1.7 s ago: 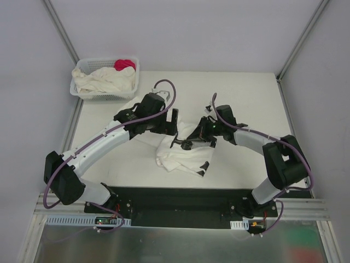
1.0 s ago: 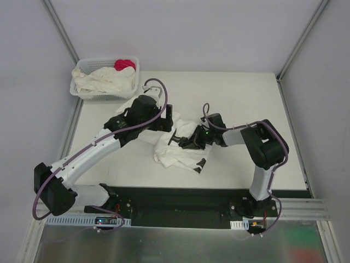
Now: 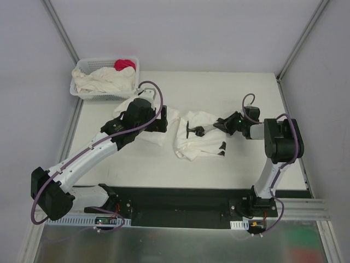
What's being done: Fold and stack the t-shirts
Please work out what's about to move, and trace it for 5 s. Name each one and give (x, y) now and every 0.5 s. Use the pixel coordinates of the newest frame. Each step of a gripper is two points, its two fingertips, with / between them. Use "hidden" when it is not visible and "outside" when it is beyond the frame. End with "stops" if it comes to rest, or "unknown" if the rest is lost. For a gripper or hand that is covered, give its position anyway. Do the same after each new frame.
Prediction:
robot's left gripper: (146, 119)/(166, 123) (152, 129)/(171, 131) (175, 126)/(191, 128) (184, 124)/(198, 124) (177, 135)/(191, 134) (180, 133)/(194, 131) (184, 131)/(198, 129) (186, 130)/(199, 128) (188, 129)/(201, 127) (195, 131)/(206, 129) (202, 135)/(202, 135)
robot's right gripper: (215, 124)/(215, 124) (223, 123)/(223, 123) (232, 111)/(234, 114) (233, 125)/(238, 131) (232, 127)/(237, 133) (233, 130)/(238, 136) (231, 131)/(235, 137) (228, 130)/(233, 136) (222, 129)/(227, 135) (217, 128)/(222, 134) (216, 128)/(220, 133)

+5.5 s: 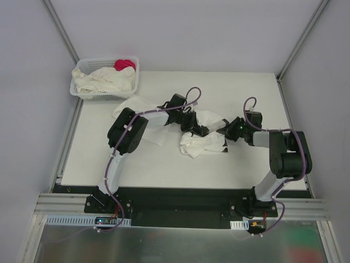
white t-shirt with black print: (204, 134) (196, 128) (183, 120) (164, 112) (151, 108) (152, 113) (150, 113) (148, 114) (149, 118) stops
robot's left gripper: (201, 135)/(202, 135) (194, 127)/(195, 127) (183, 115)/(184, 114) (162, 102)/(163, 102) (146, 104)/(147, 104) (148, 111)/(149, 111) (144, 110)/(145, 110) (141, 116)/(142, 116) (143, 116)/(144, 115) (135, 119)/(146, 113) (125, 113)/(140, 106)
robot's right gripper: (218, 131)/(218, 131) (206, 124)/(207, 124) (193, 109)/(194, 110) (175, 101)/(176, 102) (166, 106)/(167, 106) (166, 111)/(166, 112) (164, 109)/(164, 109) (162, 117)/(162, 117) (162, 115)/(162, 115) (165, 115)/(168, 117) (178, 111)/(182, 114)

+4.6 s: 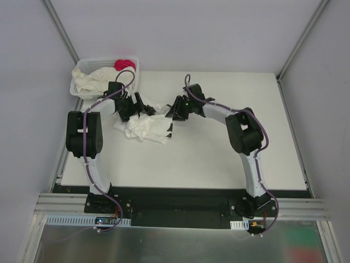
white t-shirt with black print: (149, 120) (149, 120) (149, 120) (149, 120) (147, 122) (147, 123) (147, 123) (147, 123) (146, 123) (130, 124) (112, 125)
plain white folded t-shirt: (146, 120) (146, 120) (146, 120) (146, 120) (145, 121) (144, 122) (144, 122) (144, 122) (144, 122) (125, 124) (103, 127)
robot's left gripper: (133, 119)/(146, 112) (122, 109)/(138, 102) (133, 97)/(147, 92) (154, 109)/(164, 102) (150, 117)/(158, 108) (149, 102)/(160, 95) (173, 107)/(184, 108) (175, 120)/(188, 123) (174, 124)/(187, 127) (156, 118)/(171, 117) (132, 117)/(147, 113)
robot's right gripper: (167, 117)/(171, 119) (182, 108)/(186, 110) (187, 107)/(187, 107) (190, 107)/(190, 107) (198, 107)/(198, 107) (197, 105)/(199, 107) (198, 105)/(199, 107) (198, 105)/(200, 106) (203, 103)/(204, 104) (206, 101)/(207, 102) (206, 102)/(207, 103)

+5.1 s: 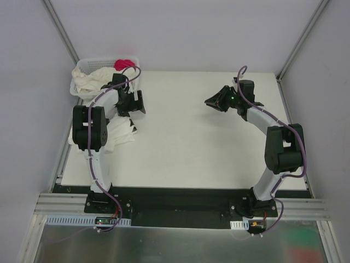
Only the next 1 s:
robot's left gripper: (130, 116)/(145, 112) (131, 105)/(146, 103) (141, 95)/(158, 97)
robot's right gripper: (206, 102)/(207, 103) (205, 102)/(208, 105) (211, 100)/(219, 102)

